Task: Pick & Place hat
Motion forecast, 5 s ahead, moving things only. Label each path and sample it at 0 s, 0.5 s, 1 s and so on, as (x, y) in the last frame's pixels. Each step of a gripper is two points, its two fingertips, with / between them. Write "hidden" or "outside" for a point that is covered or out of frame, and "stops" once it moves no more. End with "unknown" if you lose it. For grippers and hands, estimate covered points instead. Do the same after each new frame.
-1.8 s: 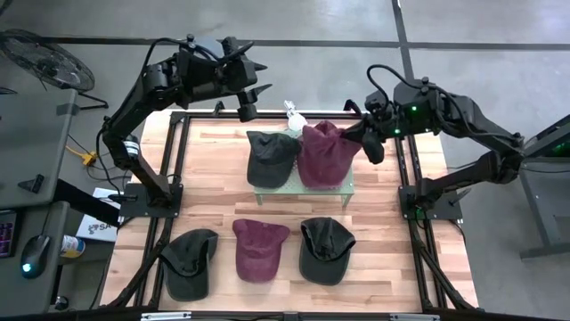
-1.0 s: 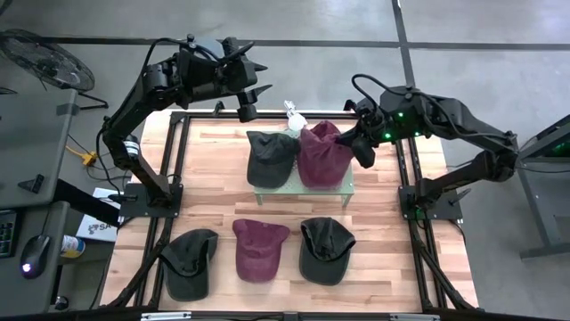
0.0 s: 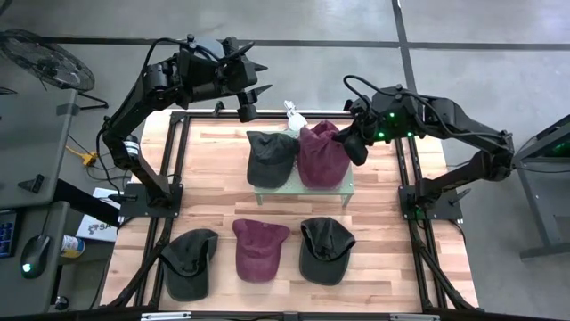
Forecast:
robot's left gripper: (267, 69)/(271, 84) (267, 69)/(271, 84) (267, 69)/(272, 85) (267, 69)/(272, 85) (267, 69)/(272, 85) (253, 87)/(257, 101) (246, 103)/(251, 115) (250, 118)/(254, 128) (231, 122)/(237, 129) (238, 134)/(244, 138) (231, 131)/(236, 133)
robot's right gripper: (332, 138)/(332, 138) (327, 139)/(327, 139) (327, 130)/(327, 130) (327, 129)/(330, 126) (325, 126)/(331, 119) (315, 122)/(320, 115) (332, 121)/(336, 113) (348, 124)/(352, 116) stops

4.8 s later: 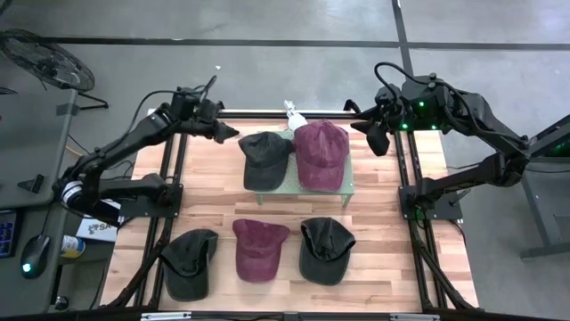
black baseball cap: (266, 160) (266, 160) (266, 160) (266, 160) (267, 163) (267, 167) (267, 170) (265, 172) (262, 167) (258, 156) (252, 134)
robot's left gripper: (234, 130)/(239, 132) (236, 134)/(242, 137) (238, 135)/(241, 137) (239, 140)/(243, 143) (241, 143)/(245, 146) (244, 144)/(245, 145) (244, 145)/(244, 145) (248, 138)/(248, 138) (250, 131)/(250, 131) (251, 118)/(251, 118) (245, 110)/(245, 110)
robot's right gripper: (350, 125)/(354, 118) (350, 125)/(354, 118) (350, 125)/(354, 118) (350, 124)/(355, 117) (350, 124)/(355, 117) (350, 124)/(354, 117) (350, 124)/(354, 117) (347, 126)/(352, 119) (328, 130)/(332, 123) (299, 131)/(303, 125) (291, 125)/(295, 119)

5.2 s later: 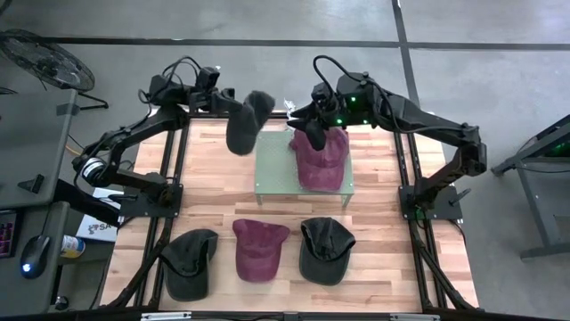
black baseball cap: (248, 121) (243, 138) (249, 139) (256, 136) (263, 134) (268, 135) (283, 136) (285, 136) (287, 135) (288, 137) (280, 130)
robot's left gripper: (242, 107)/(242, 107) (240, 108)/(240, 108) (247, 111)/(247, 111) (254, 113)/(254, 113) (256, 108)/(256, 108) (258, 112)/(258, 112) (248, 103)/(246, 105) (261, 132)/(252, 139) (268, 139)/(261, 146) (265, 143)/(264, 143) (261, 145)/(261, 145)
robot's right gripper: (288, 123)/(290, 116) (284, 122)/(286, 109) (283, 114)/(285, 98) (280, 123)/(281, 107) (281, 127)/(281, 114) (284, 121)/(284, 120) (299, 122)/(299, 122) (308, 117)/(308, 117) (307, 118)/(307, 118) (307, 121)/(307, 121) (308, 119)/(308, 115)

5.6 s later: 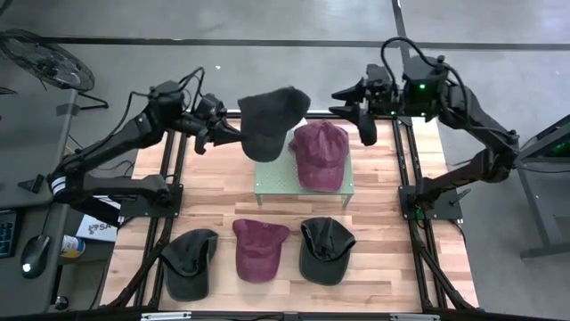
black baseball cap: (271, 120) (266, 132) (265, 147) (269, 150) (273, 152) (274, 153) (276, 153) (276, 153) (273, 150) stops
robot's left gripper: (246, 138)/(246, 138) (243, 144)/(243, 144) (245, 161)/(245, 161) (250, 163)/(250, 163) (254, 167)/(254, 167) (255, 167)/(255, 167) (257, 168)/(257, 168) (257, 168)/(257, 168) (255, 169)/(257, 170) (255, 170)/(257, 171) (252, 175)/(254, 176)
robot's right gripper: (328, 109)/(331, 97) (336, 108)/(340, 96) (337, 103)/(342, 92) (339, 104)/(344, 94) (343, 107)/(349, 97) (344, 107)/(350, 97) (344, 108)/(351, 98) (345, 108)/(351, 98) (345, 109)/(351, 99) (345, 109)/(351, 99) (331, 118)/(335, 106)

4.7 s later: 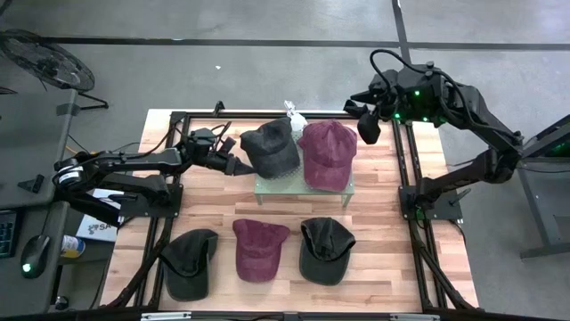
black baseball cap: (271, 148) (271, 148) (271, 148) (270, 148) (270, 148) (269, 148) (268, 145) (266, 146) (265, 144) (269, 140) (274, 135)
robot's left gripper: (255, 171)/(256, 172) (247, 177)/(249, 179) (242, 176)/(245, 178) (239, 178)/(242, 181) (239, 179)/(242, 182) (239, 178)/(242, 181) (239, 178)/(242, 181) (239, 178)/(242, 181) (242, 174)/(244, 178) (245, 169)/(246, 173) (239, 135)/(238, 140)
robot's right gripper: (343, 109)/(349, 99) (320, 130)/(323, 117) (293, 169)/(293, 156) (284, 176)/(284, 165) (284, 177)/(284, 167) (284, 173)/(284, 163) (285, 168)/(285, 164) (282, 168)/(282, 168) (285, 159)/(285, 159) (291, 157)/(291, 157) (298, 151)/(298, 151)

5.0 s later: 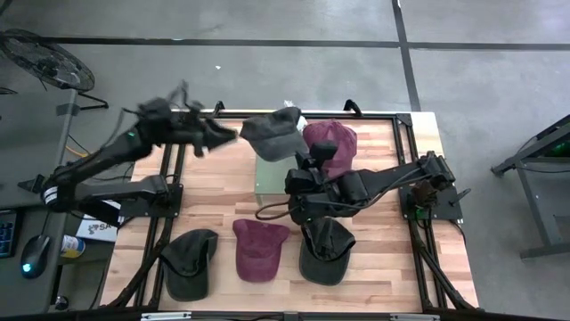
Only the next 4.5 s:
black baseball cap: (274, 135) (277, 133) (283, 119) (282, 120) (280, 120) (277, 120) (279, 114) (273, 124) (272, 123) (269, 110)
robot's left gripper: (239, 135)/(238, 140) (240, 95)/(238, 99) (256, 79)/(253, 78) (266, 90)/(263, 87) (269, 91)/(266, 88) (270, 96)/(268, 93) (271, 108)/(268, 105) (269, 100)/(267, 98) (266, 99)/(265, 99) (262, 90)/(262, 90)
robot's right gripper: (298, 151)/(298, 151) (298, 150)/(298, 150) (302, 141)/(302, 141) (299, 140)/(299, 140) (299, 144)/(299, 144) (297, 141)/(297, 141) (297, 135)/(297, 135) (293, 146)/(293, 146) (294, 139)/(294, 139) (290, 148)/(291, 143)

